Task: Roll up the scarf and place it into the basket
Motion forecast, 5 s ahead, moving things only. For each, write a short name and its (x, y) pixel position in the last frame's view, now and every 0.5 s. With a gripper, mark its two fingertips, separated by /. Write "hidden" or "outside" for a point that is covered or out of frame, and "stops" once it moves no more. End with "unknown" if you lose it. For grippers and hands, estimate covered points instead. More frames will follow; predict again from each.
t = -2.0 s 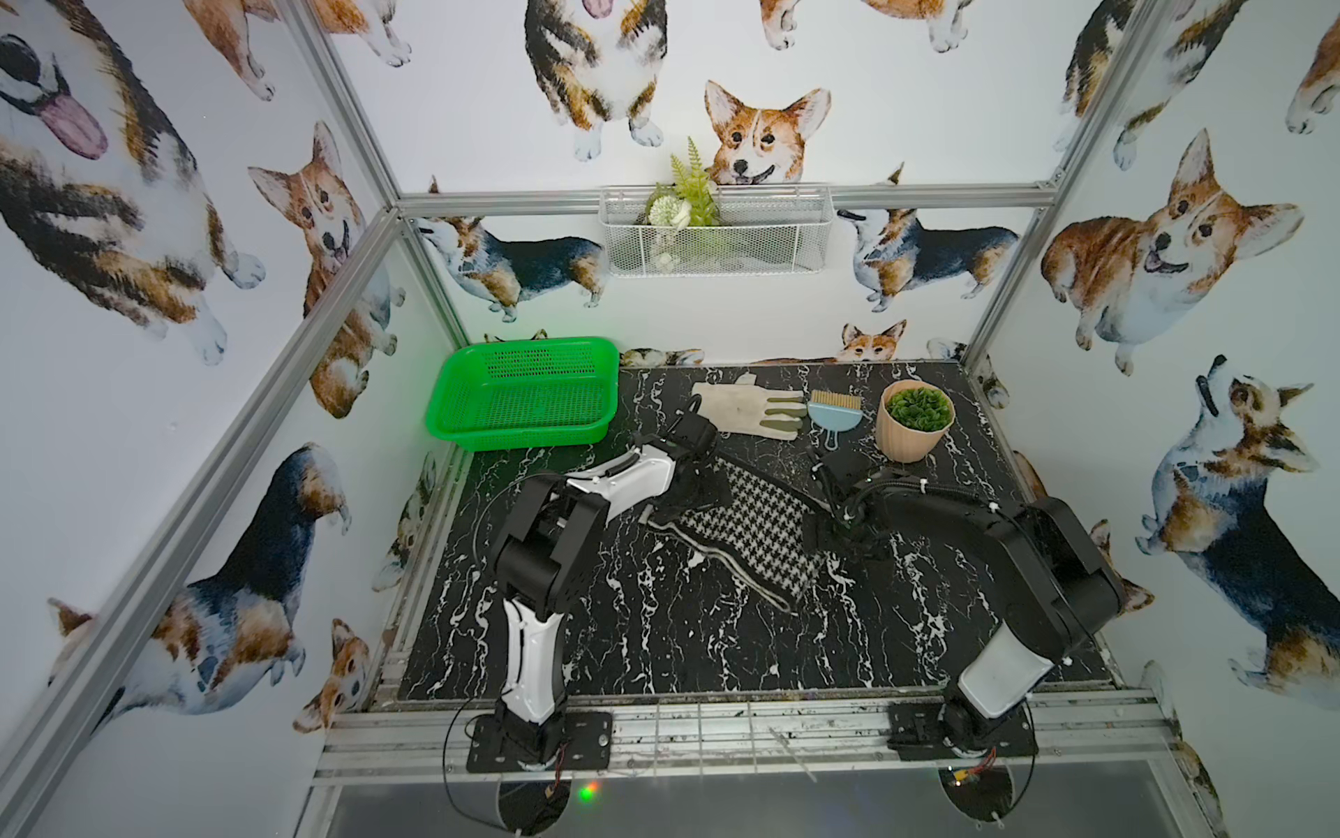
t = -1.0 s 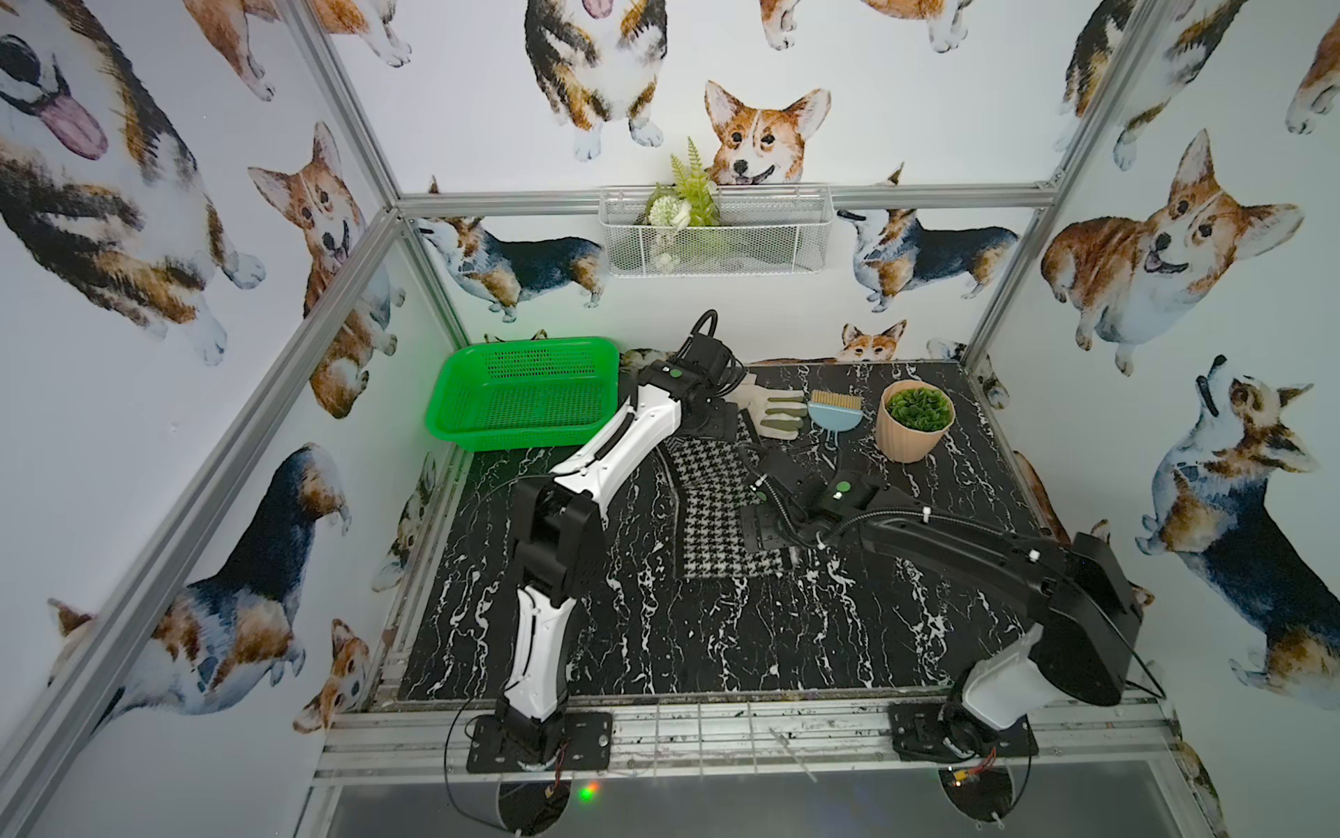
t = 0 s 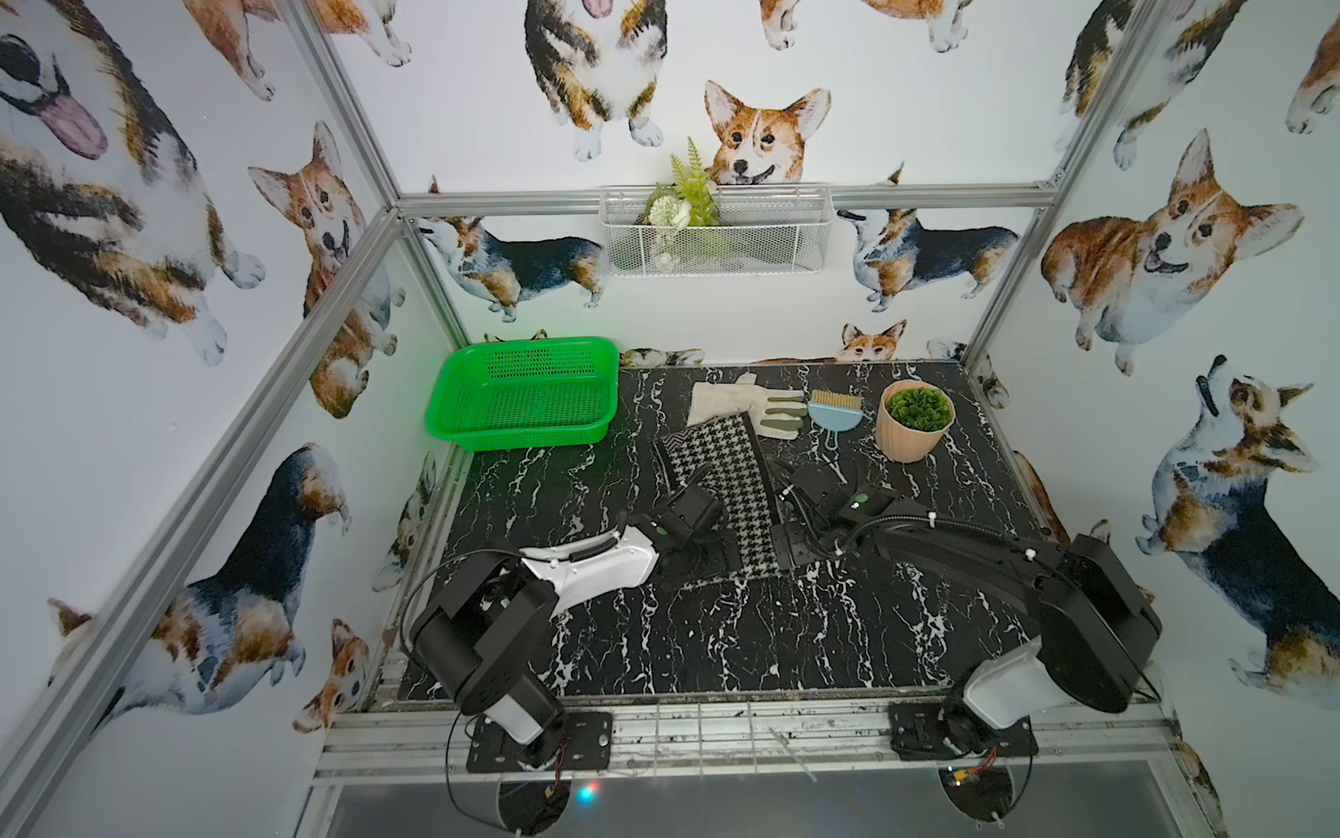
black-and-white houndstooth scarf: (722, 497) (701, 526) (697, 526) (697, 525) (695, 524) (693, 524) (690, 524) (686, 524) (679, 524) stops
left gripper: (716, 578)/(737, 559) (678, 605)/(699, 585) (630, 515)/(649, 492) (674, 450)/(700, 437) (674, 458)/(701, 448) (672, 455)/(699, 444) (671, 444)/(698, 435) (654, 425)/(679, 413) (628, 427)/(648, 407) (602, 467)/(612, 442) (624, 511)/(629, 484)
right gripper: (785, 568)/(775, 509) (770, 574)/(756, 509) (754, 599)/(733, 526) (734, 623)/(695, 534) (724, 641)/(663, 559) (721, 639)/(643, 567) (714, 641)/(634, 577) (709, 635)/(641, 575) (699, 613)/(654, 564) (684, 574)/(662, 548) (696, 561)/(679, 540)

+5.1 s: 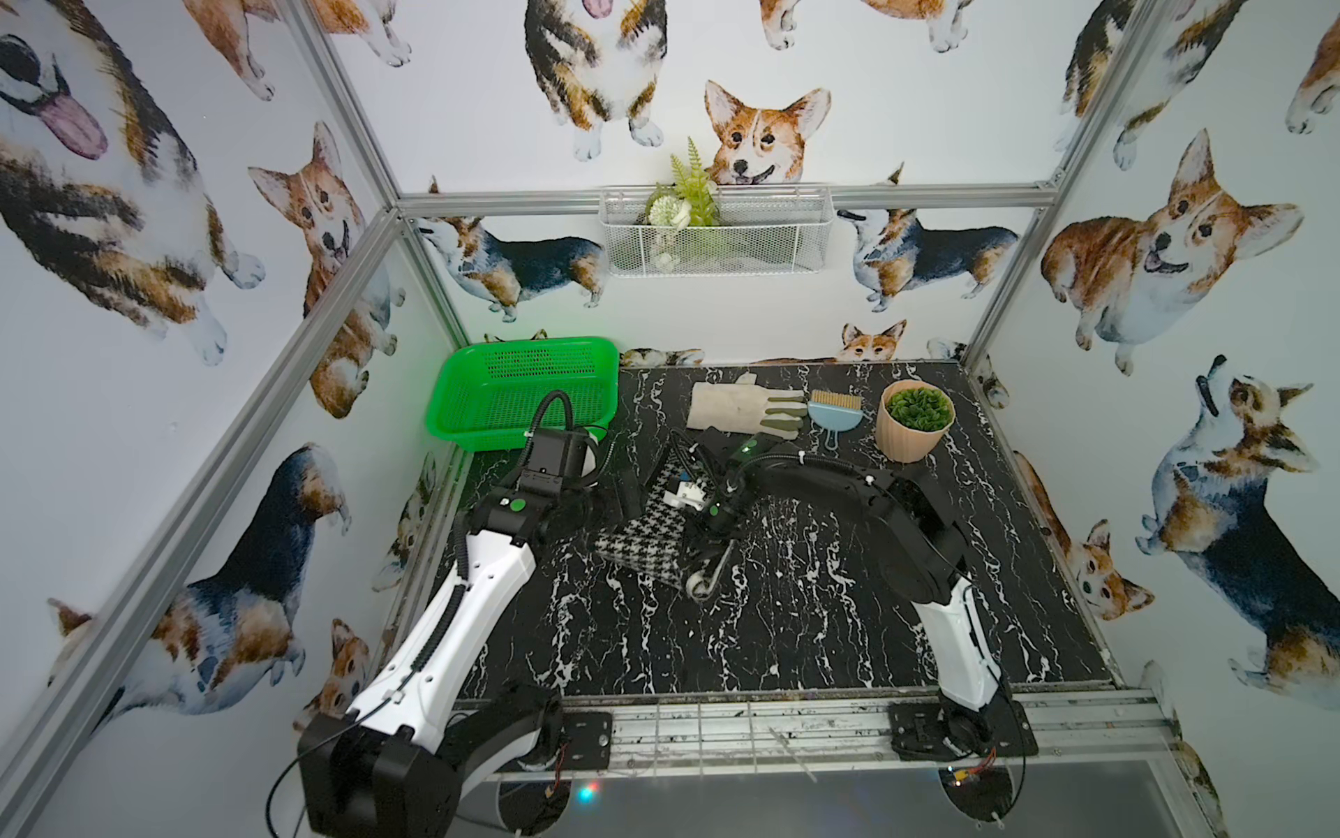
left gripper: (630, 520)/(634, 492) (656, 541)/(658, 513) (674, 543)/(674, 517) (678, 538)/(678, 513) (668, 530)/(671, 507) (670, 526)/(672, 503) (667, 522)/(669, 501) (664, 524)/(669, 504) (663, 524)/(669, 505) (651, 524)/(657, 503) (623, 524)/(631, 499)
right gripper: (699, 559)/(683, 538) (708, 559)/(691, 537) (708, 553)/(691, 534) (706, 553)/(689, 532) (715, 551)/(699, 532) (729, 547)/(714, 526) (707, 586)/(664, 530) (692, 604)/(633, 544) (692, 616)/(624, 548) (695, 606)/(637, 545) (706, 592)/(658, 536)

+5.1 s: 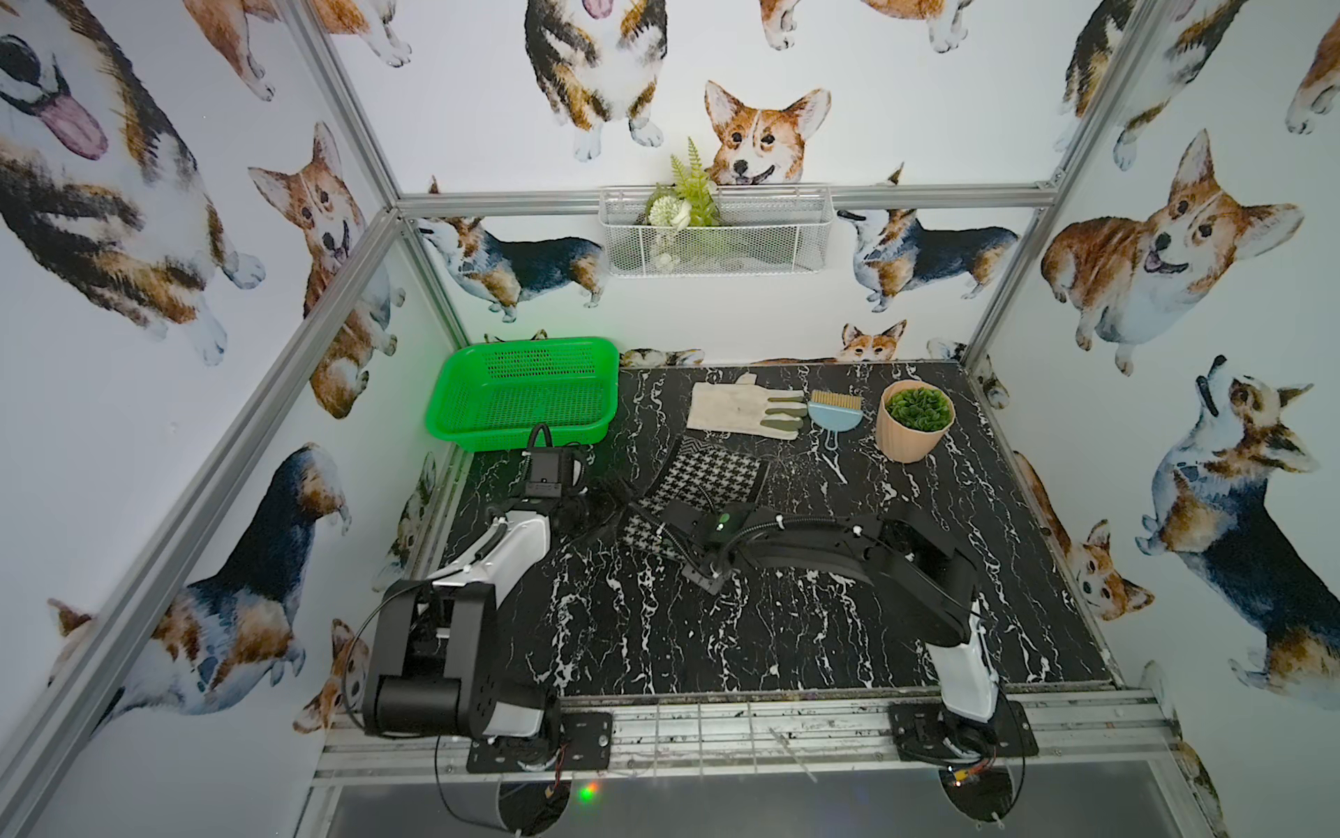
left gripper: (618, 524)/(626, 499) (602, 521)/(609, 495) (602, 527)/(608, 499) (616, 530)/(623, 501) (641, 518)/(647, 492) (662, 509)/(670, 483) (675, 504)/(686, 474) (678, 501)/(692, 468) (666, 500)/(677, 469) (639, 509)/(647, 481) (633, 529)/(638, 501)
right gripper: (708, 589)/(662, 534) (698, 573)/(670, 539) (701, 565)/(683, 545) (711, 561)/(695, 542) (720, 557)/(703, 540) (724, 553)/(709, 533) (712, 567)/(689, 530) (693, 600)/(654, 544) (699, 600)/(655, 549) (716, 579)/(683, 544) (733, 564)/(715, 545)

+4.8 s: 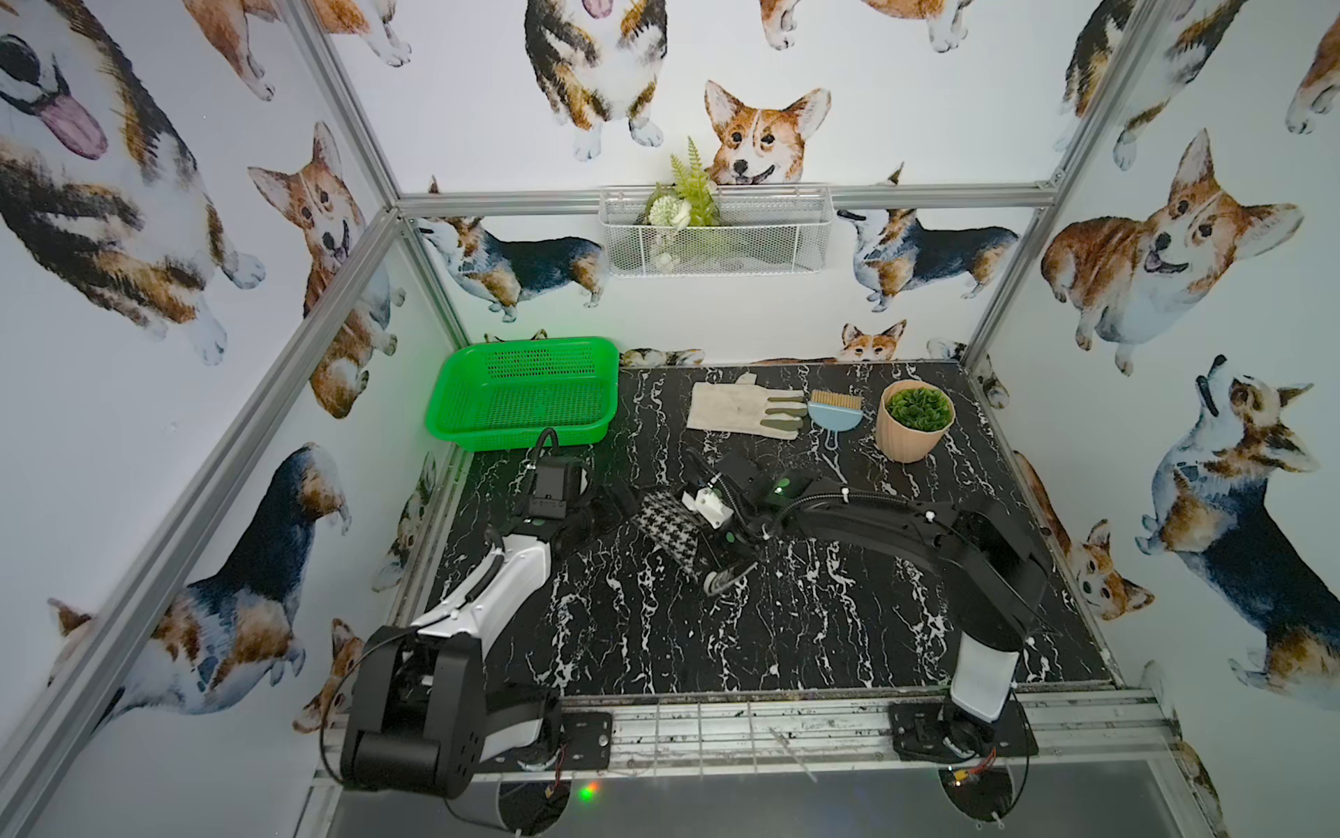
black-and-white houndstooth scarf: (695, 532) (703, 531) (710, 528) (716, 526) (712, 482) (638, 365) (564, 354) (559, 399) (556, 412) stops
left gripper: (626, 520)/(632, 492) (641, 539)/(644, 510) (669, 550)/(670, 521) (707, 545)/(699, 516) (695, 499)/(690, 471) (623, 389)/(611, 360) (557, 377)/(548, 352) (553, 408)/(550, 387) (555, 416)/(559, 395) (540, 420)/(558, 401) (528, 511)/(553, 492)
right gripper: (729, 566)/(708, 545) (739, 563)/(724, 546) (747, 561)/(735, 547) (747, 561)/(735, 547) (746, 547)/(736, 532) (764, 518)/(760, 498) (772, 511)/(768, 492) (769, 505)/(764, 486) (763, 496)/(762, 477) (810, 481)/(812, 461) (876, 508)/(883, 480)

